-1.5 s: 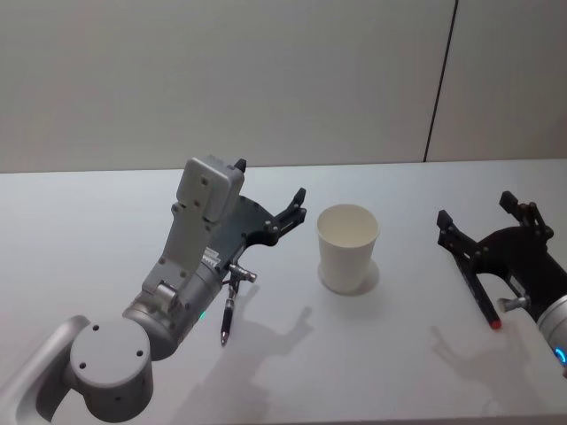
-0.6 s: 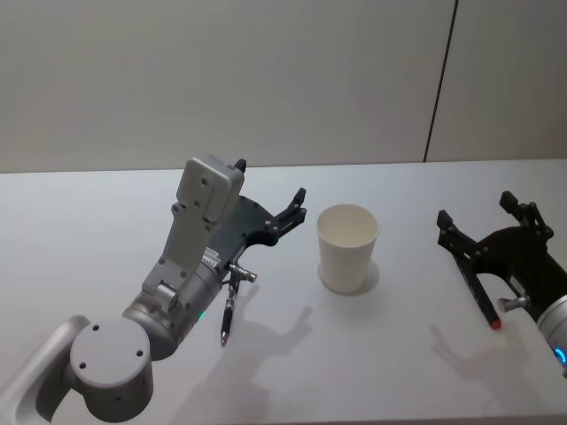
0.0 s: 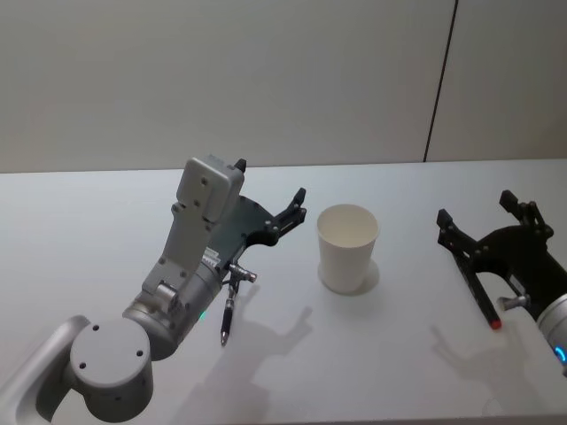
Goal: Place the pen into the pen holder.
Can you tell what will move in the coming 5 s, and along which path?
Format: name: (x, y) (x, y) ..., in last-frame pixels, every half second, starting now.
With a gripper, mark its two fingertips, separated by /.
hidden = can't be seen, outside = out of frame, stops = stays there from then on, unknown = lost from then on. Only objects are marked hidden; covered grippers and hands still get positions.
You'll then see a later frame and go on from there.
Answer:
black marker with red ends: (476, 286) (476, 286) (476, 286) (476, 286) (476, 286) (476, 286) (476, 286) (475, 286) (474, 286) (468, 287) (461, 287)
robot's right gripper: (440, 215)/(500, 196) (441, 203)/(499, 187) (438, 207)/(496, 194) (450, 222)/(507, 216) (452, 238)/(507, 234) (446, 251)/(500, 247) (442, 262)/(494, 258) (438, 269)/(488, 266) (442, 273)/(475, 271) (442, 275)/(464, 273) (444, 276)/(453, 275)

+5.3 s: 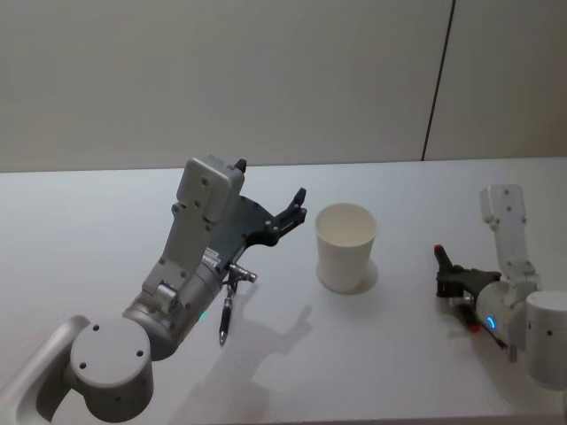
black marker with red ends: (456, 288) (457, 259) (454, 225) (441, 187) (414, 151) (377, 140) (357, 147) (350, 161) (350, 215) (350, 254) (341, 251)
robot's right gripper: (443, 272)/(452, 271) (444, 242)/(453, 240) (441, 204)/(451, 202) (427, 166)/(438, 163) (399, 133)/(409, 129) (361, 122)/(370, 116) (342, 132)/(351, 126) (335, 149)/(344, 143) (328, 155)/(341, 146) (317, 160)/(350, 138) (323, 155)/(368, 128)

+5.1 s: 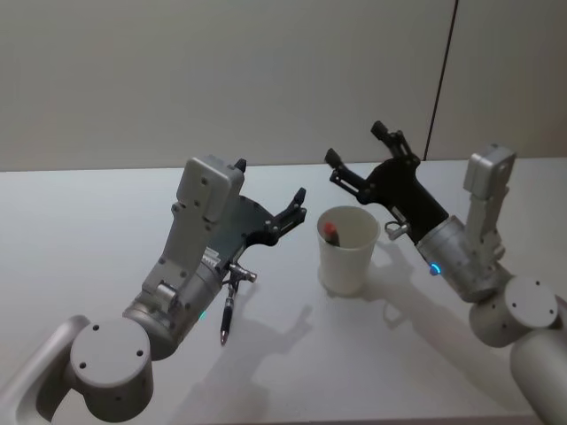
robot's left gripper: (241, 164)/(297, 193) (241, 164)/(297, 193) (241, 164)/(297, 193) (241, 164)/(297, 193) (241, 164)/(297, 193) (240, 165)/(297, 194) (236, 183)/(291, 207) (220, 215)/(275, 231) (208, 250)/(261, 261) (203, 274)/(256, 285) (202, 288)/(254, 299)
robot's right gripper: (329, 152)/(374, 125) (371, 134)/(421, 116) (425, 138)/(479, 127) (466, 153)/(523, 147) (490, 164)/(549, 161) (498, 167)/(558, 165) stops

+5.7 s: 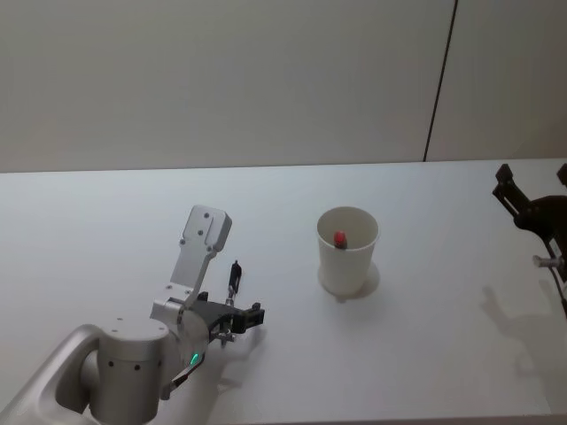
black and silver ballpoint pen: (230, 303) (230, 303) (230, 302) (230, 299) (229, 281) (231, 245) (238, 209) (265, 173) (293, 137) (336, 119) (354, 115)
robot's left gripper: (203, 298)/(253, 310) (209, 305)/(240, 313) (218, 311)/(226, 313) (218, 312)/(226, 315) (215, 293)/(223, 296) (214, 258)/(222, 260) (222, 220)/(230, 223) (244, 184)/(252, 187) (278, 156)/(287, 161) (316, 142)/(324, 148) (330, 138)/(338, 145)
robot's right gripper: (501, 169)/(561, 167) (501, 169)/(561, 167) (501, 169)/(561, 167) (501, 169)/(561, 167) (501, 169)/(561, 167) (501, 169)/(561, 167) (501, 169)/(561, 167) (501, 169)/(561, 167) (501, 169)/(561, 167) (501, 169)/(561, 167) (488, 165)/(547, 161)

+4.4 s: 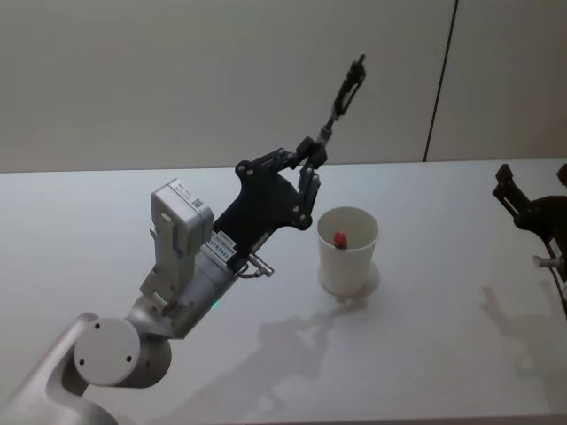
black and silver ballpoint pen: (332, 120) (353, 115) (358, 113) stops
robot's left gripper: (310, 143)/(318, 150) (328, 138)/(336, 145) (334, 137)/(342, 145) stops
robot's right gripper: (501, 169)/(561, 167) (493, 167)/(552, 164) (465, 152)/(521, 145) (432, 132)/(483, 121) (402, 111)/(449, 99) (395, 93)/(437, 82) (406, 82)/(446, 70) (385, 79)/(426, 67) (371, 78)/(404, 68) (376, 76)/(389, 73) (380, 75)/(385, 73)

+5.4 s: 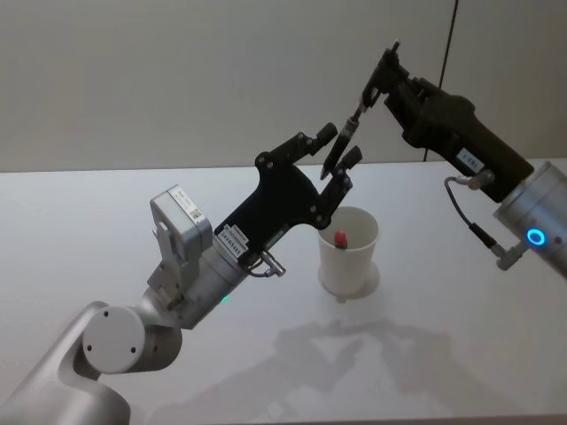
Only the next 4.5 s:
black and silver ballpoint pen: (360, 110) (362, 106) (378, 104) (402, 106) (419, 120) (416, 143) (403, 157) (382, 188) (359, 232) (346, 259)
robot's left gripper: (332, 129)/(352, 148) (320, 116)/(366, 160) (315, 113)/(370, 165) stops
robot's right gripper: (379, 72)/(384, 71) (381, 68)/(386, 67) (392, 67)/(398, 66) (424, 70)/(431, 68) (433, 93)/(440, 91) (424, 120)/(431, 117) (410, 134)/(417, 131) (389, 148)/(395, 145) (363, 167)/(383, 158) (347, 177)/(389, 157)

